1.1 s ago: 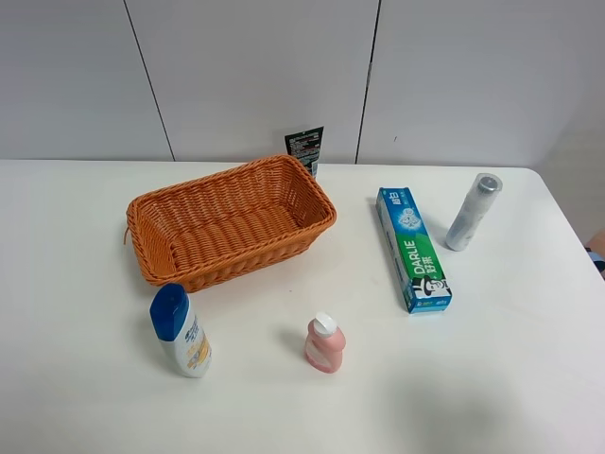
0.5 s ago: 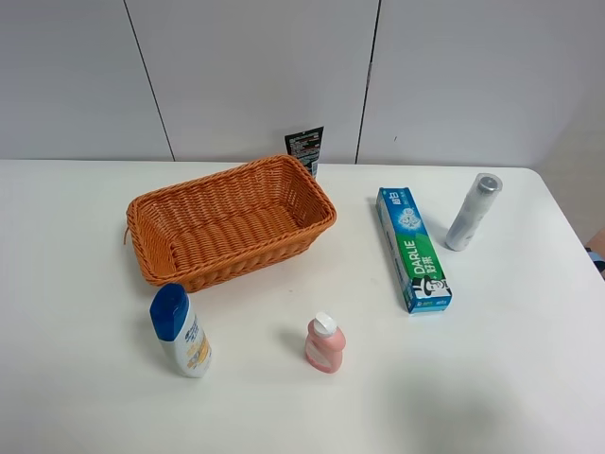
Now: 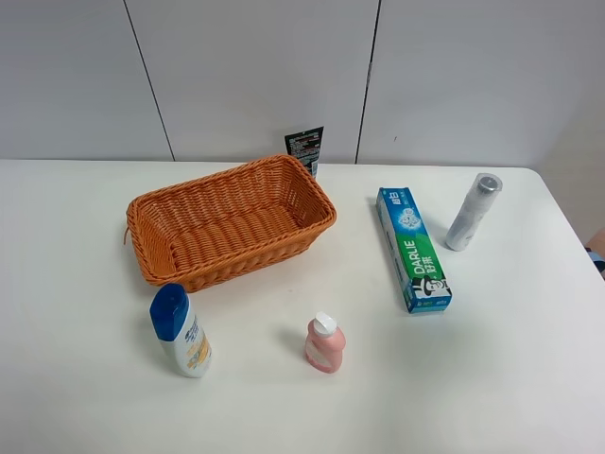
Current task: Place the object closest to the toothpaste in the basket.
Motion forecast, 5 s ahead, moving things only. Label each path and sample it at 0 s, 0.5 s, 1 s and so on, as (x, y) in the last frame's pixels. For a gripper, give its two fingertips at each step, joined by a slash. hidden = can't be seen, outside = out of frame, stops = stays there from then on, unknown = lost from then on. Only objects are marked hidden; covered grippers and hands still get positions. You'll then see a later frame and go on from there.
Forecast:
white bottle with clear cap: (473, 212) (473, 212) (473, 212) (473, 212) (473, 212) (479, 198) (491, 171) (488, 148) (383, 151) (289, 156) (283, 176)
black robot gripper: outside (519, 163)/(507, 186) (505, 187)/(495, 209) (481, 216)/(476, 236) (458, 228)/(456, 249) (454, 213)/(449, 236) (468, 175)/(457, 202) (467, 142)/(451, 172) (362, 146)/(350, 174) (267, 148)/(260, 175) (256, 139)/(257, 163)

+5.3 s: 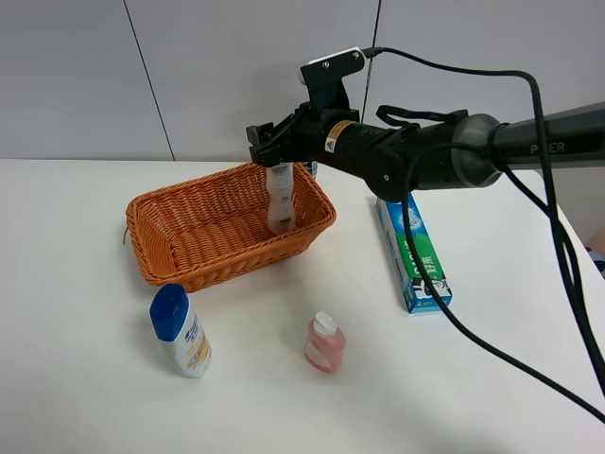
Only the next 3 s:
white bottle with clear cap: (280, 186) (297, 190) stops
black robot gripper: (250, 133)/(254, 156) (262, 57)/(270, 79) outside outside outside outside outside

